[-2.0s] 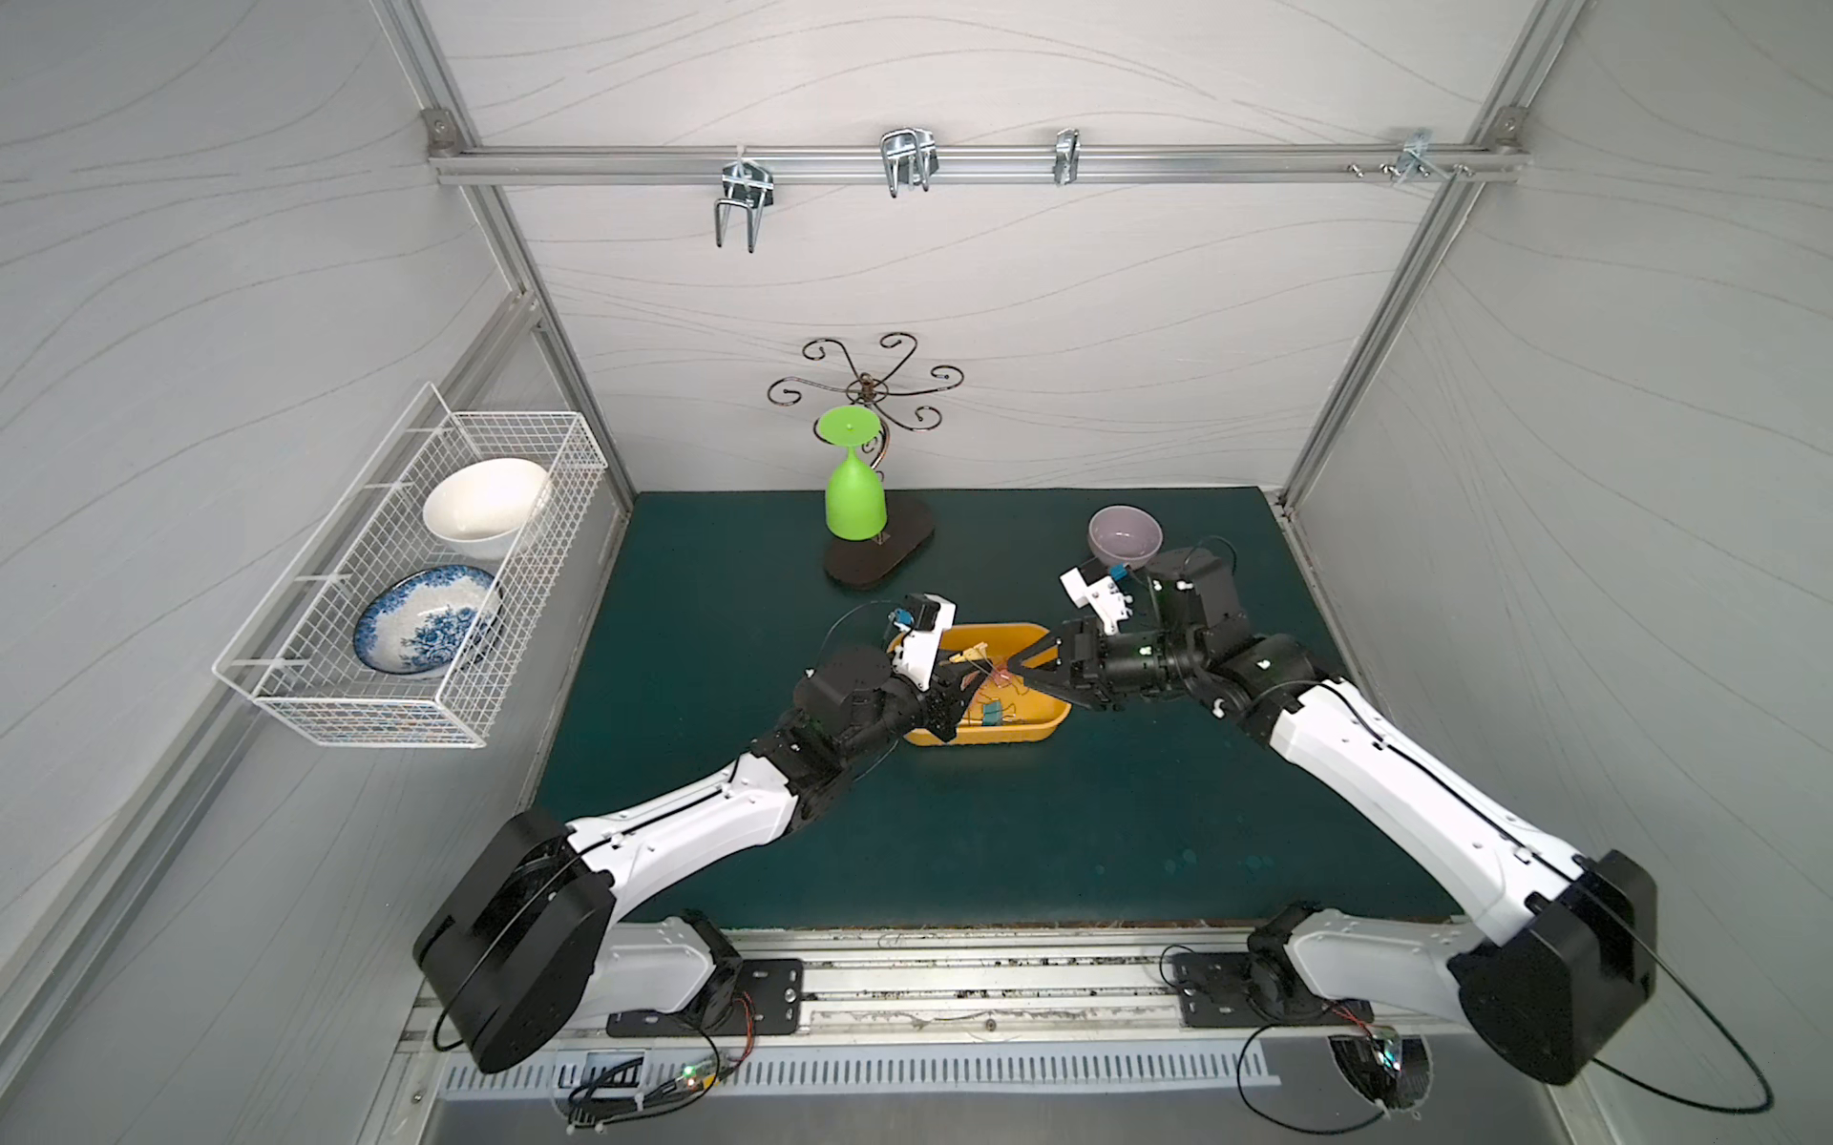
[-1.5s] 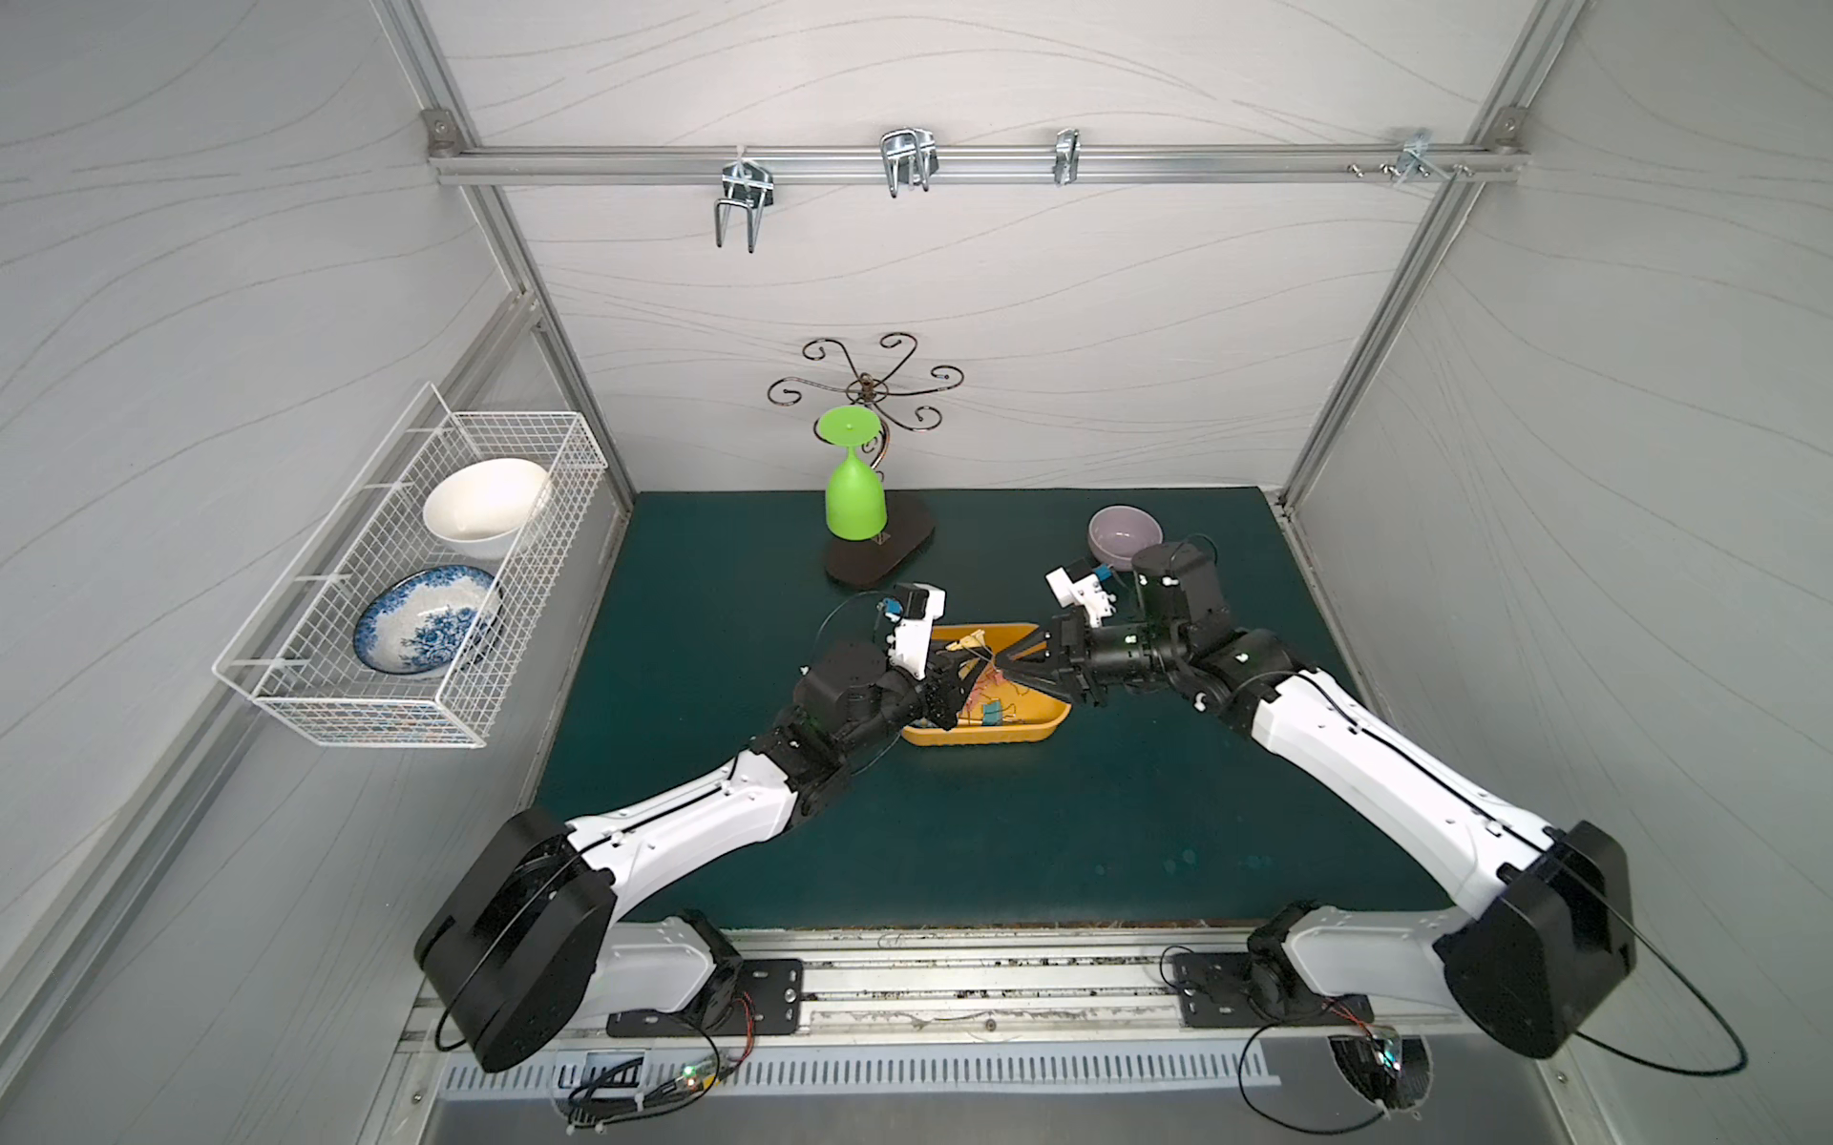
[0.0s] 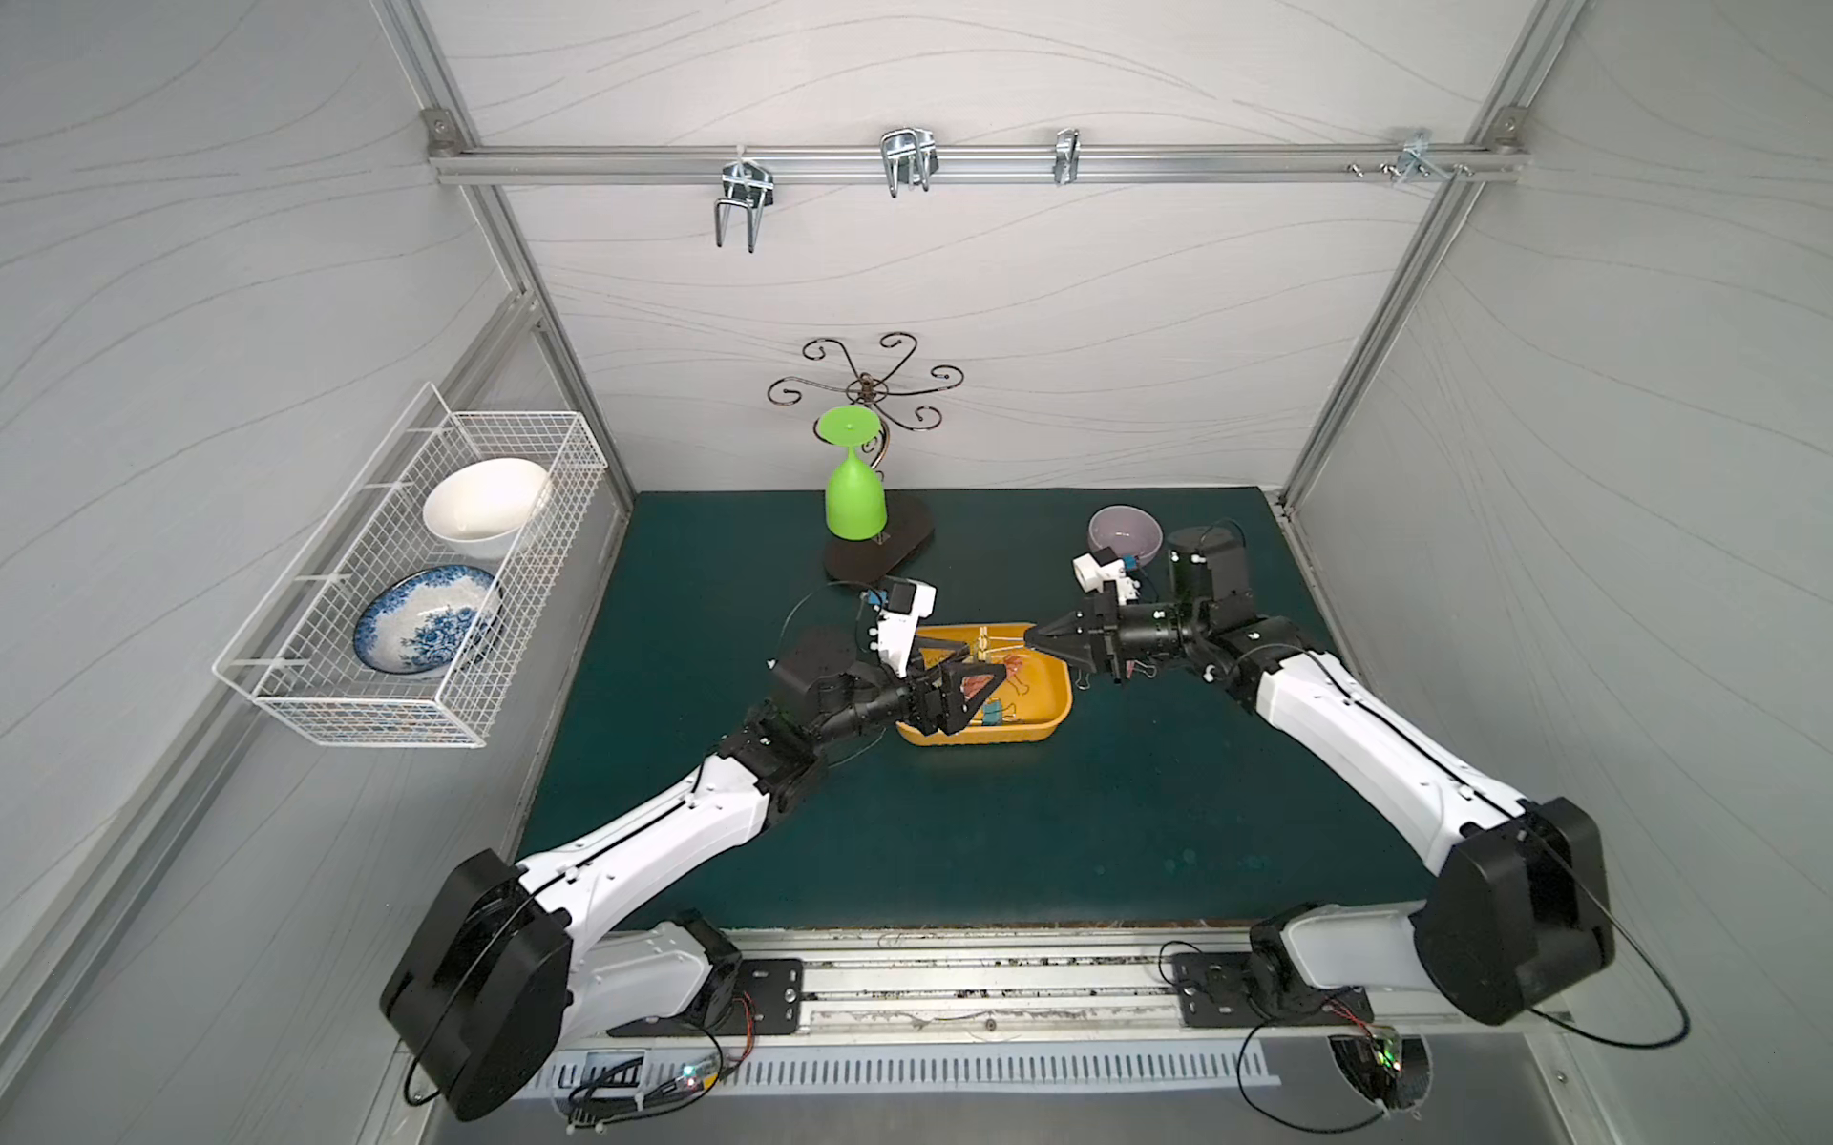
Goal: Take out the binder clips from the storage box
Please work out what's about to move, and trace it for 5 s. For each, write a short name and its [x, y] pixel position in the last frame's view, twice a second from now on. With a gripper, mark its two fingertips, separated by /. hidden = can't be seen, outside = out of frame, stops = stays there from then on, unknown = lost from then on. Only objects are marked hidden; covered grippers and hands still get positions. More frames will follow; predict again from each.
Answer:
yellow binder clip: [985, 641] [1057, 618] [1064, 647] [1048, 647] [1037, 635] [1029, 602] [1021, 568] [1015, 538] [1009, 523] [1002, 507] [1003, 508]
robot's left gripper: [970, 647]/[1004, 673] [968, 656]/[1005, 681] [971, 623]/[1005, 633] [1002, 643]/[1022, 642] [1012, 615]/[1012, 615] [1010, 577]/[1010, 577] [1001, 541]/[1000, 539] [1000, 525]/[999, 524] [1004, 500]/[1004, 499] [1009, 485]/[1001, 478] [1043, 510]/[1014, 478]
robot's right gripper: [1030, 635]/[1030, 635] [1107, 619]/[1107, 619] [1107, 638]/[1107, 638] [1092, 636]/[1092, 636] [1082, 626]/[1082, 626] [1089, 594]/[1089, 594] [1081, 559]/[1081, 559] [1077, 538]/[1077, 538] [1071, 526]/[1071, 526] [1049, 509]/[1049, 509] [1038, 512]/[1038, 512]

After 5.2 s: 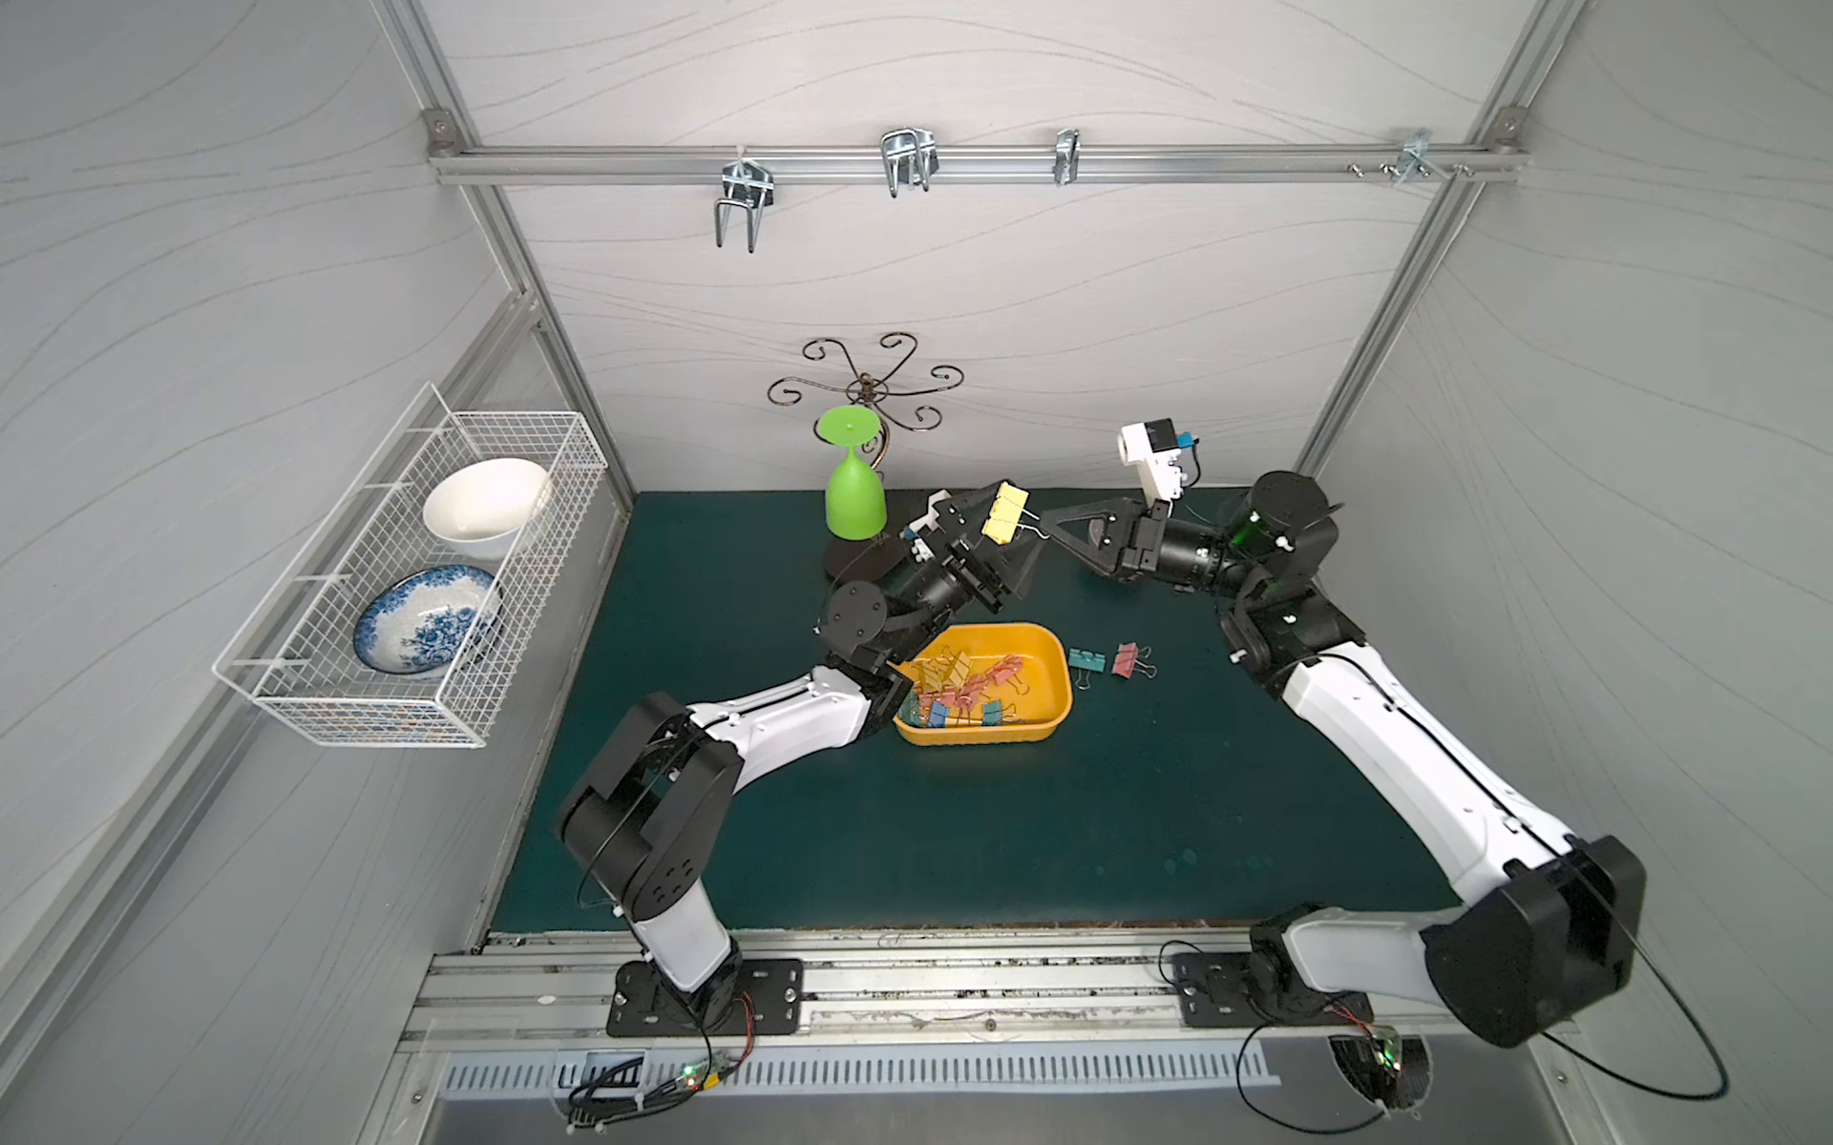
yellow binder clip: [1005, 512] [1121, 542] [1195, 659] [1192, 654] [1175, 651] [1177, 658] [1177, 658] hidden hidden hidden hidden
robot's left gripper: [1050, 534]/[1019, 494] [995, 624]/[1014, 591] [934, 667]/[997, 682] [877, 660]/[944, 668] [870, 665]/[937, 672] [874, 667]/[940, 674] [875, 670]/[941, 678] [871, 676]/[936, 683] [851, 672]/[920, 677] stops
robot's right gripper: [1045, 518]/[1045, 518] [1153, 547]/[1153, 547] [1219, 664]/[1219, 664] [1208, 648]/[1208, 648] [1184, 651]/[1192, 664] [1178, 607]/[1196, 623] [1143, 649]/[1157, 660] [1145, 655]/[1145, 655] [1148, 644]/[1148, 644] [1132, 647]/[1136, 653] [1140, 642]/[1153, 655]

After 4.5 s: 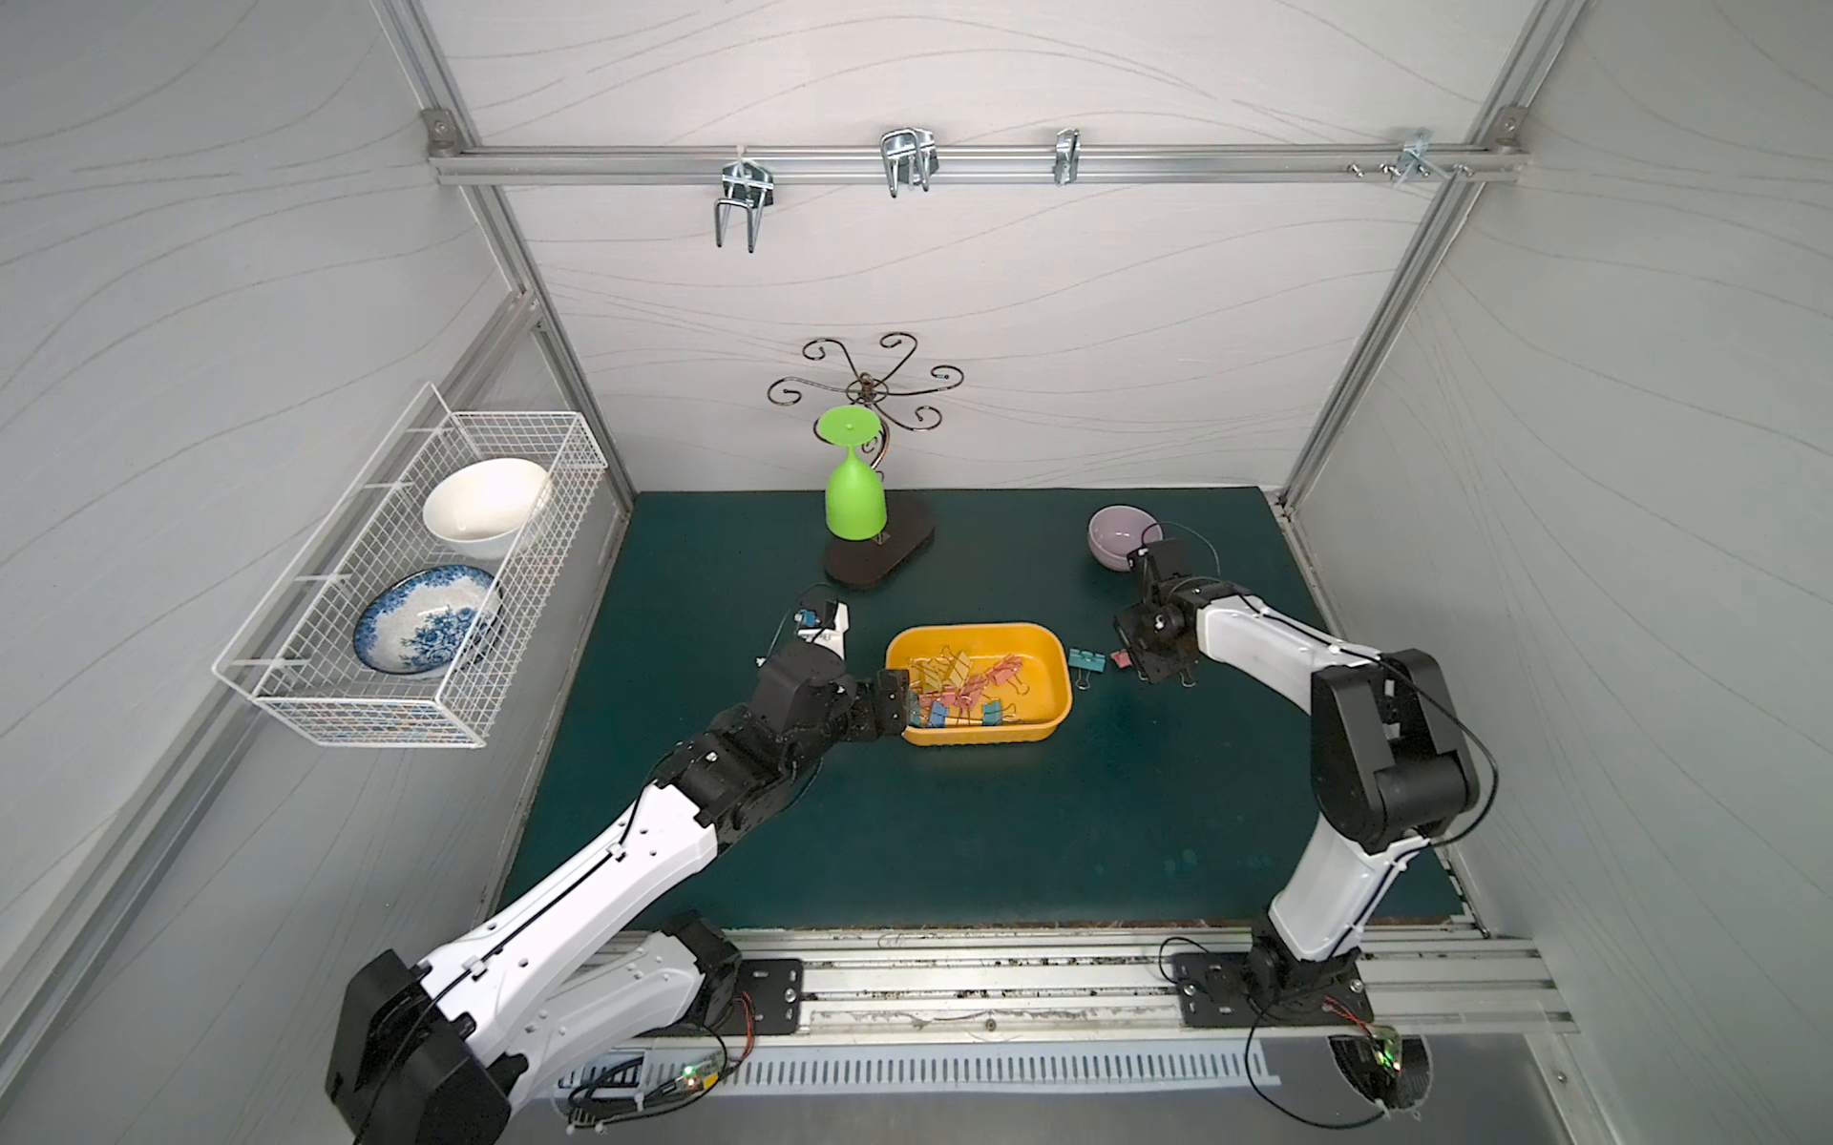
pink binder clip: [1005, 673] [1005, 673] [1005, 673] [1005, 673] [1005, 673] [1003, 673] [1011, 667] [1091, 689] [1110, 721] [1095, 701] [1094, 709]
robot's left gripper: [836, 674]/[906, 675] [846, 679]/[915, 682] [873, 686]/[940, 687] [874, 694]/[940, 695] [884, 687]/[949, 688] [886, 687]/[951, 687] [886, 688]/[950, 688] [907, 704]/[970, 703] [926, 723]/[991, 726] [921, 709]/[987, 716] [917, 709]/[984, 715]
robot's right gripper: [1132, 647]/[1136, 653] [1140, 642]/[1153, 655] [1025, 663]/[1046, 672] [1009, 672]/[1029, 682] [1011, 659]/[1022, 665] [1007, 660]/[1017, 666] [1019, 657]/[1019, 657] [1114, 653]/[1114, 653] [1126, 722]/[1126, 722] [1109, 695]/[1109, 695] [1106, 706]/[1107, 711]

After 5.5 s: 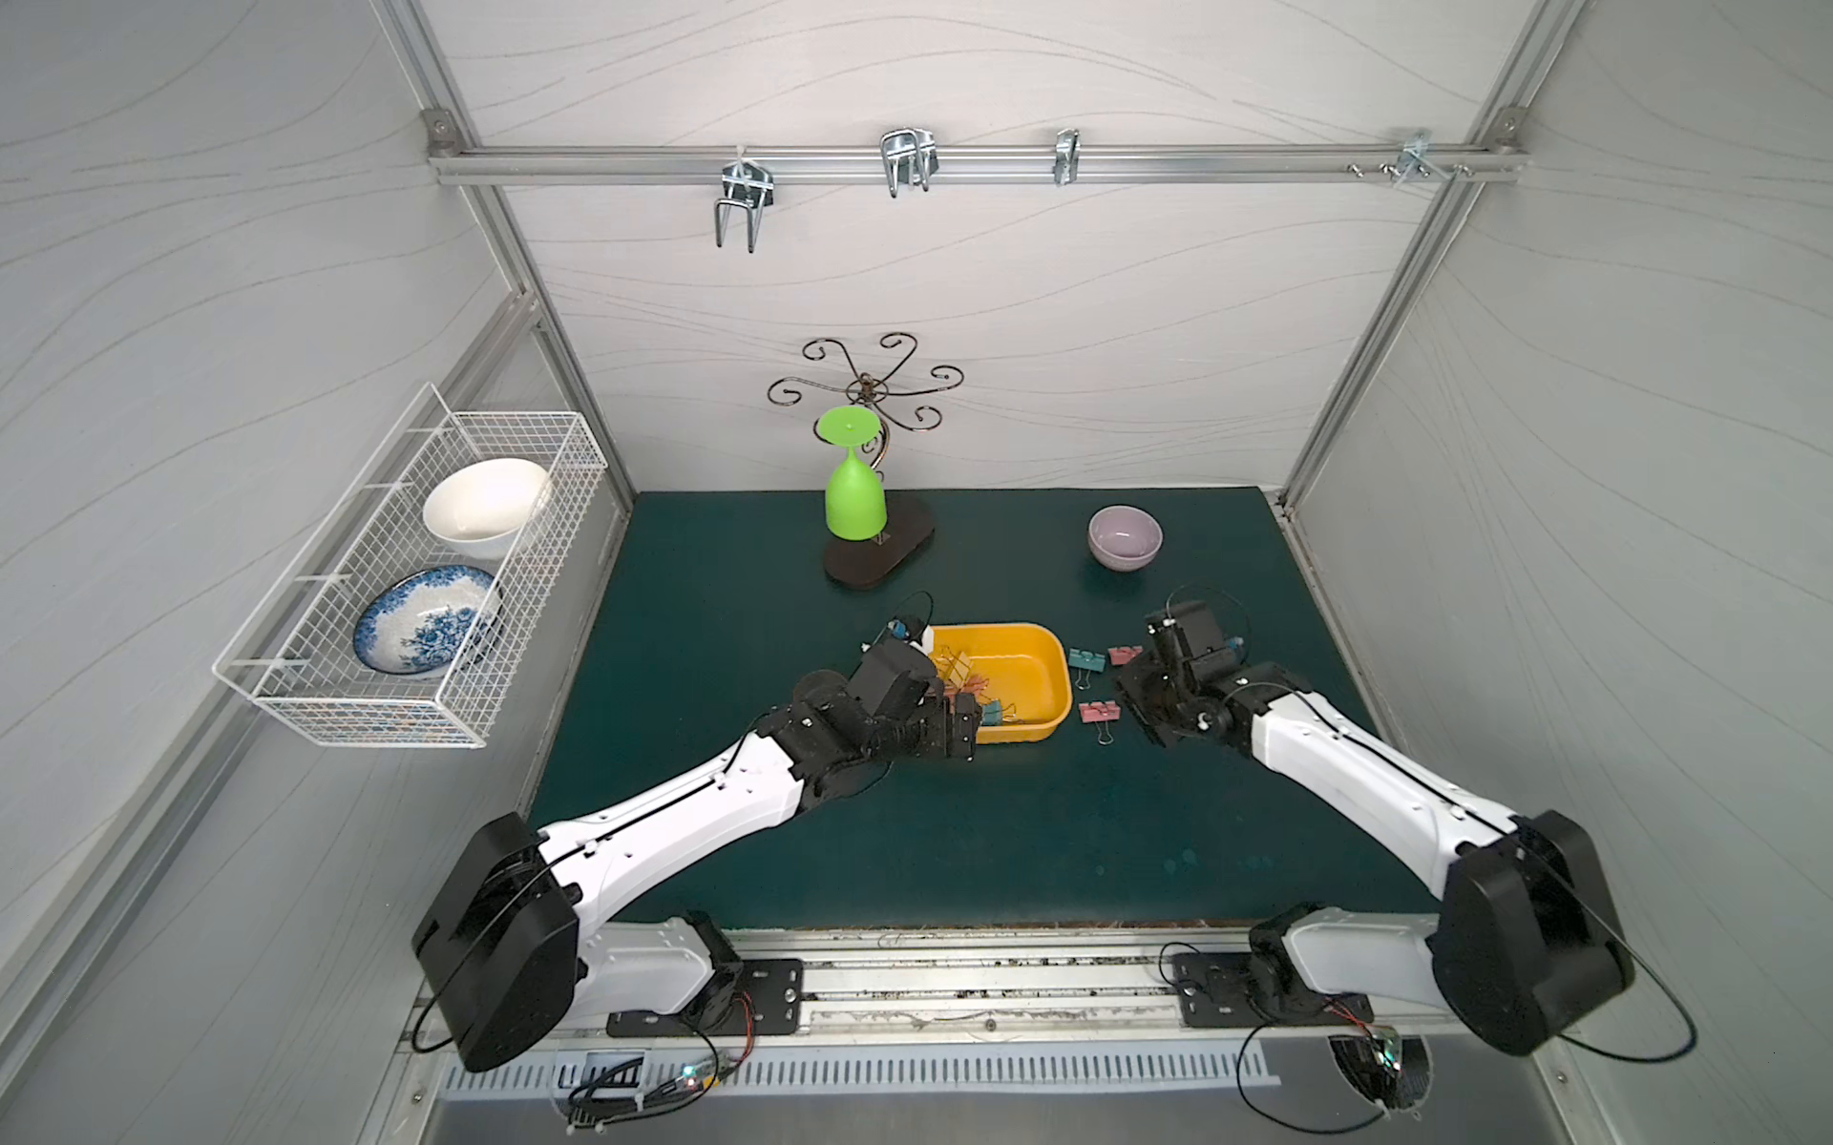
pink binder clip: [974, 696] [974, 696] [974, 696] [974, 696] [978, 689] [1018, 661] [1128, 658] [1158, 730] [1148, 724] [1143, 707] [1146, 707]
robot's left gripper: [912, 704]/[979, 713] [890, 693]/[959, 703] [870, 702]/[939, 708] [855, 703]/[924, 706] [845, 706]/[915, 708] [857, 710]/[926, 711] [910, 712]/[978, 722] [966, 710]/[1032, 735] [962, 705]/[1029, 732] stops
robot's right gripper: [1119, 674]/[1140, 702] [1078, 660]/[1099, 673] [1000, 682]/[1020, 687] [975, 679]/[990, 684] [986, 676]/[986, 676] [1011, 639]/[1011, 639] [1157, 659]/[1157, 659] [1174, 721]/[1174, 721] [1164, 711]/[1164, 711] [1157, 700]/[1158, 705] [1166, 686]/[1176, 709]

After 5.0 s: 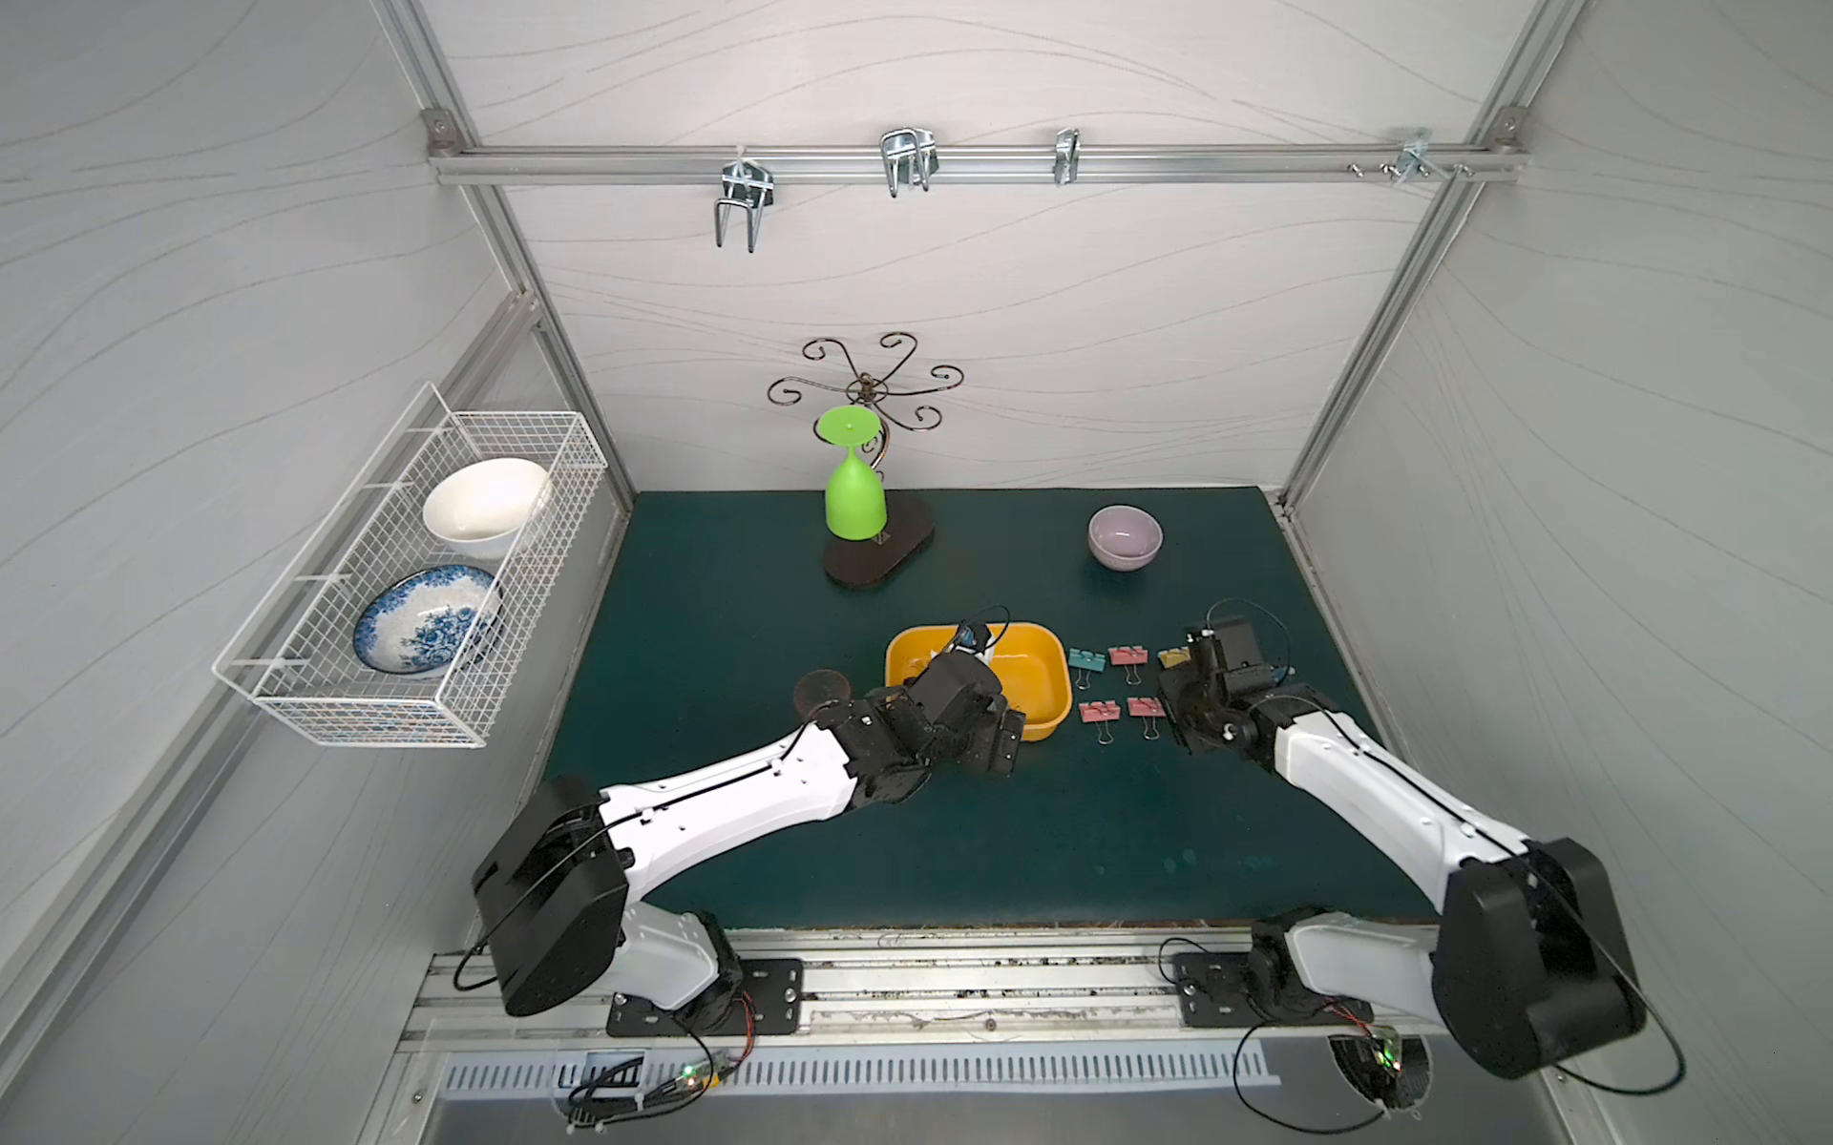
teal binder clip: hidden hidden hidden [998, 716] [1006, 718] [1010, 714] [1016, 695] [1041, 670] [1134, 675] [1193, 724] [1195, 724]
robot's left gripper: [949, 699]/[1018, 724] [916, 697]/[986, 712] [888, 705]/[957, 712] [889, 706]/[959, 714] [889, 707]/[957, 714] [888, 708]/[957, 714] [883, 703]/[953, 709] [884, 706]/[954, 711] [925, 706]/[992, 716] [1003, 721]/[1071, 745] [1009, 720]/[1076, 750]
robot's right gripper: [1166, 686]/[1176, 709] [1101, 646]/[1116, 658] [1022, 689]/[1042, 695] [1008, 712]/[1030, 719] [1007, 713]/[1011, 714] [1015, 697]/[1015, 697] [1017, 677]/[1017, 677] [1047, 655]/[1047, 655] [1157, 660]/[1157, 660] [1214, 716]/[1214, 716] [1211, 717]/[1211, 717]

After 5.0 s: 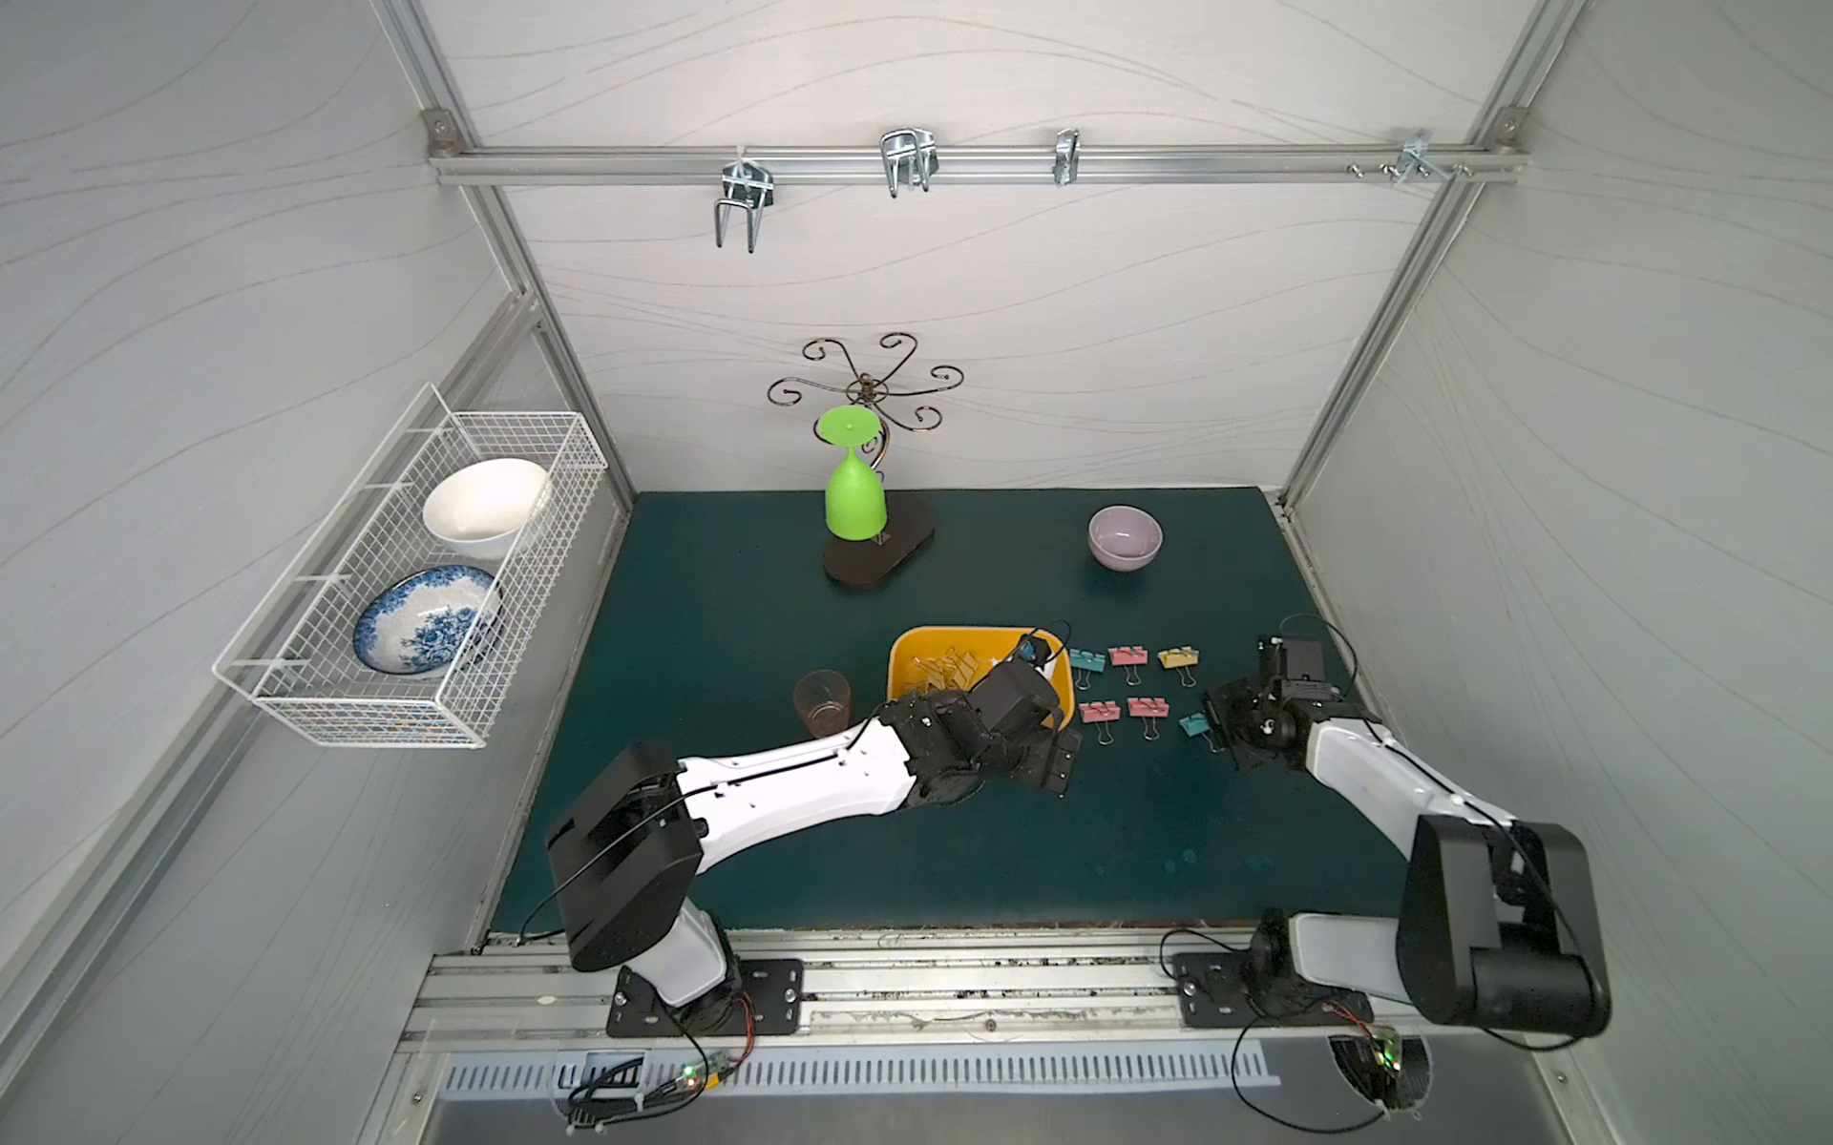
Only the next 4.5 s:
yellow binder clip: [939, 673] [939, 673] hidden [939, 673] [940, 673] [945, 669] [988, 654] [935, 671] [829, 750] [822, 779]
robot's left gripper: [1008, 720]/[1075, 750] [973, 704]/[1025, 723] [933, 655]/[958, 659] [938, 640]/[951, 642] [947, 657]/[961, 658] [965, 654]/[966, 654] [993, 641]/[994, 641] [919, 666]/[920, 666] [808, 757]/[808, 756] [798, 783]/[798, 782]
robot's right gripper: [1210, 717]/[1210, 717] [1200, 717]/[1216, 751] [1195, 675]/[1226, 709] [1126, 689]/[1161, 708] [1082, 707]/[1119, 720] [1081, 709]/[1118, 722] [1096, 704]/[1137, 717] [1101, 679]/[1147, 696] [1061, 688]/[1120, 708] [1035, 694]/[1100, 713]

